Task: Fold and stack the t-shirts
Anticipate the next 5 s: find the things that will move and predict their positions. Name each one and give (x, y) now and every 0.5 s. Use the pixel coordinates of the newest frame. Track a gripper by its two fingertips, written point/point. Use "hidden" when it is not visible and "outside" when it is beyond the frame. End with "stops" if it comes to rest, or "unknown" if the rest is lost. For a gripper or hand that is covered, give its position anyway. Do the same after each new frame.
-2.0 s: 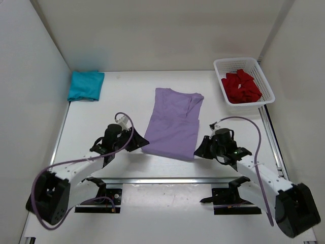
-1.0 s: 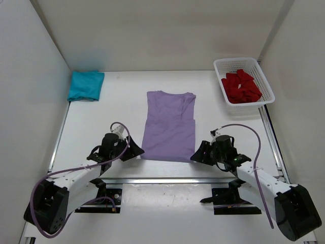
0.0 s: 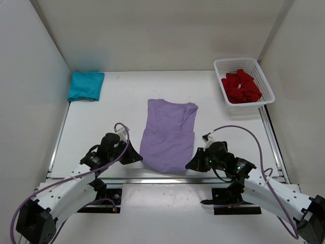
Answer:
purple t-shirt: (169, 137) (171, 125) (172, 117) (172, 116) (173, 119) (172, 120) (172, 119) (172, 119) (178, 119) (172, 116) (125, 102)
robot's left gripper: (142, 158)/(142, 158) (147, 110)/(147, 110) (145, 102)/(149, 98) (158, 108)/(162, 106) (149, 138)/(152, 136) (164, 102)/(167, 101) (152, 106)/(155, 103) (141, 109)/(148, 106) (155, 115)/(159, 113) (168, 101)/(168, 101) (93, 75)/(95, 69)
robot's right gripper: (186, 166)/(187, 166) (197, 118)/(198, 119) (196, 100)/(199, 101) (185, 116)/(186, 116) (187, 138)/(188, 138) (189, 109)/(190, 109) (191, 113)/(192, 113) (186, 108)/(193, 109) (190, 125)/(197, 127) (191, 128)/(197, 130) (188, 131)/(194, 133)

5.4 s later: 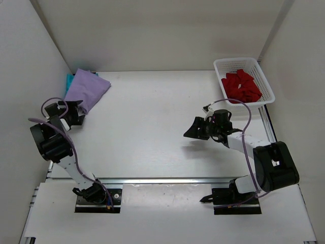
red t-shirt: (241, 88) (241, 88) (241, 88) (241, 88) (236, 74) (207, 83) (185, 122) (186, 129) stops
robot's left gripper: (84, 114)/(82, 101) (118, 98)/(125, 88) (163, 153)/(174, 153) (159, 153)/(166, 153) (156, 152)/(162, 152) (140, 142)/(145, 139) (135, 144)/(140, 139) (140, 141)/(145, 139) (134, 144)/(138, 142) (135, 148)/(135, 148) (136, 149)/(136, 149)
robot's right gripper: (184, 135)/(191, 136) (201, 111)/(202, 112) (240, 89)/(249, 93) (237, 88)/(245, 94) (237, 75)/(238, 75) (220, 20)/(221, 19) (212, 101)/(213, 102) (194, 100)/(196, 100) (152, 130)/(158, 128) (148, 130)/(154, 126) (151, 128)/(152, 127)

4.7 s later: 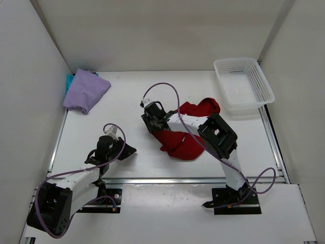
red t-shirt: (187, 129) (189, 128) (194, 127) (197, 129) (196, 130) (188, 109) (179, 86) (182, 83) (162, 108) (162, 112) (162, 113)
robot's left gripper: (136, 149)/(136, 149) (138, 148)/(139, 148) (151, 141)/(156, 140) (162, 133)/(169, 130) (175, 100)/(181, 100) (187, 103)/(187, 103) (140, 63)/(140, 63) (92, 49)/(92, 49) (100, 118)/(102, 113) (108, 134)/(111, 129) (111, 125)/(111, 125)
robot's right gripper: (149, 129)/(153, 127) (158, 127)/(160, 126) (231, 103)/(232, 104) (240, 121)/(242, 121) (223, 129)/(225, 129) (219, 136)/(220, 136) (229, 85)/(230, 85) (239, 69)/(241, 69) (200, 154)/(201, 154) (199, 156)/(200, 157) (206, 147)/(207, 147)

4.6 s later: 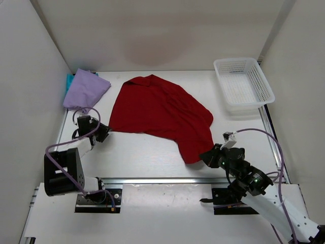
red t-shirt: (162, 113) (162, 113) (171, 107) (170, 106) (167, 96) (163, 62) (159, 88) (160, 116) (160, 124) (159, 115) (159, 112)
robot's left gripper: (108, 133)/(111, 128) (111, 124)/(111, 124) (117, 80)/(117, 80) (88, 51)/(88, 51) (112, 65)/(112, 65) (79, 16)/(79, 16) (98, 100)/(98, 100) (102, 133)/(102, 133) (104, 136)/(104, 136) (102, 123)/(102, 123) (103, 118)/(103, 118)
robot's right gripper: (200, 155)/(201, 155) (206, 147)/(207, 148) (218, 103)/(220, 103) (233, 32)/(236, 32) (214, 50)/(216, 50) outside (219, 116)/(221, 116) (217, 147)/(219, 148) (206, 156)/(208, 156) (211, 114)/(212, 115) (206, 100)/(207, 100)

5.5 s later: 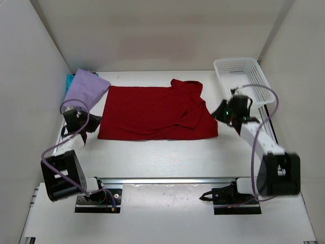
red t-shirt: (159, 112) (159, 112) (159, 112) (163, 120) (164, 122) (164, 122) (164, 122) (164, 122) (164, 122) (164, 124) (165, 130)
robot's left gripper: (100, 121)/(101, 118) (102, 140)/(105, 134) (105, 134)/(105, 134) (105, 148)/(105, 148) (103, 143)/(107, 137) (139, 137)/(141, 136) (146, 144)/(147, 143) (146, 144)/(147, 143) (143, 142)/(144, 141) (156, 144)/(157, 144) (150, 154)/(151, 154)
robot's right gripper: (211, 114)/(213, 115) (213, 136)/(219, 140) (215, 134)/(216, 134) (222, 147)/(223, 148) (222, 139)/(227, 143) (202, 139)/(206, 141) (197, 140)/(202, 141) (194, 133)/(195, 134) (184, 110)/(189, 112) (193, 137)/(195, 137) (195, 153)/(197, 154)

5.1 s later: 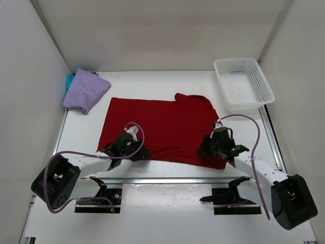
robot's left gripper: (148, 155)/(150, 155) (151, 130)/(153, 129) (152, 134)/(154, 134) (152, 135)/(153, 135) (152, 135)/(153, 134) (151, 135)/(152, 134) stops
robot's right gripper: (197, 151)/(201, 151) (192, 99)/(195, 99) (189, 91)/(194, 90) (189, 95)/(193, 94) (190, 95)/(194, 94) (190, 94)/(191, 94) (201, 85)/(203, 84) (190, 96)/(195, 94) (194, 95)/(199, 94) (193, 97)/(196, 96) (198, 87)/(199, 87)

